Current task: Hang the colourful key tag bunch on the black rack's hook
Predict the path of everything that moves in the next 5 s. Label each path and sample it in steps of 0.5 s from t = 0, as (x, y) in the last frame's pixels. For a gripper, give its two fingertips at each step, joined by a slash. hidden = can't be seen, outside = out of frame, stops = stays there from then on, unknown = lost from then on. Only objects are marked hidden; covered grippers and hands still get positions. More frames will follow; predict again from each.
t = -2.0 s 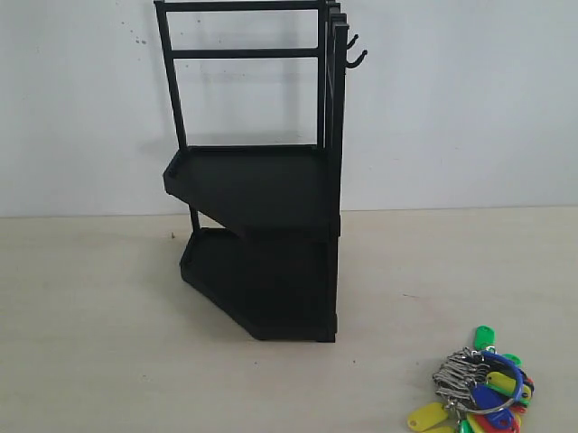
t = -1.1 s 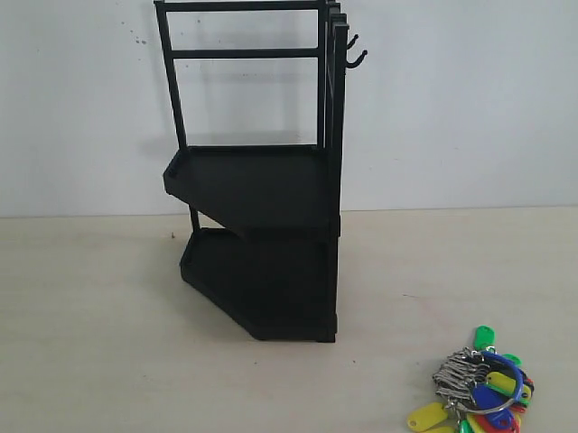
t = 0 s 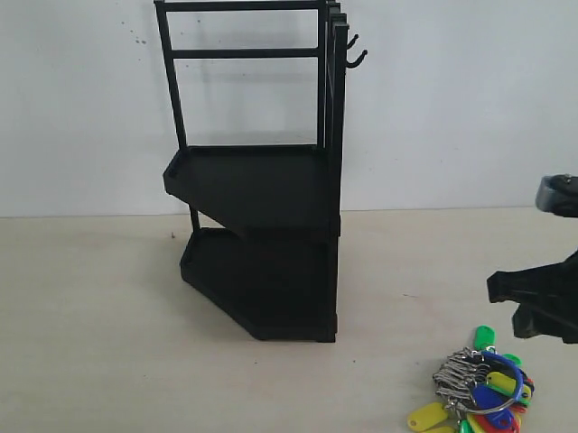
colourful key tag bunch: (479, 388) (479, 388) (479, 388) (478, 388) (477, 391) (476, 393) (463, 373) (436, 304) (421, 230) (415, 141) (396, 124)
robot's right gripper: (517, 326)/(563, 331) (496, 358)/(532, 362) (489, 371)/(522, 375) (488, 365)/(522, 370) (487, 374)/(520, 378) (493, 379)/(514, 382) (500, 333)/(505, 334) (468, 223)/(472, 223) (454, 171)/(458, 171) (467, 61)/(471, 61) (442, 63)/(446, 63)

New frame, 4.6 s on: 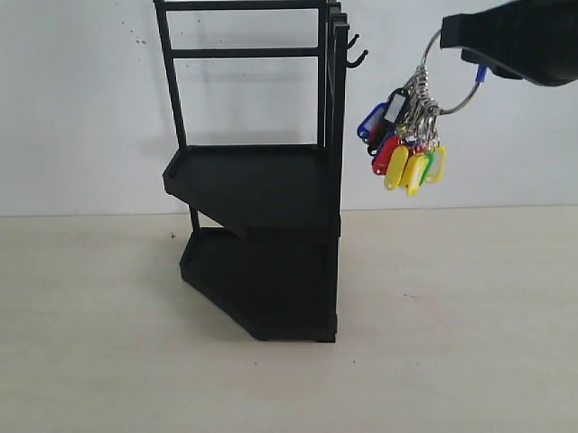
colourful key tag bunch: (415, 123) (392, 124) (369, 126) (352, 131) (346, 139) (344, 148) (358, 133) (357, 135) (352, 141) (346, 148) (345, 150)
robot's right gripper: (467, 42)/(472, 42) (435, 63)/(439, 63) (385, 63)/(389, 63) (384, 63)/(388, 63) (357, 65)/(361, 64) (333, 60)/(386, 53) (369, 85)/(420, 83) (388, 53)/(442, 53) (436, 82)/(438, 82) (524, 197)/(525, 197) (526, 197)/(526, 197)

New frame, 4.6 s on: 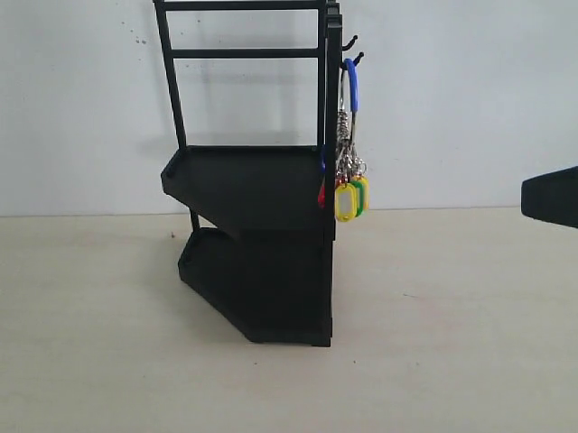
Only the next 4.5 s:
robot's right gripper: (526, 197)/(526, 197) (522, 197)/(523, 197) (527, 196)/(528, 196) outside outside outside outside outside stops

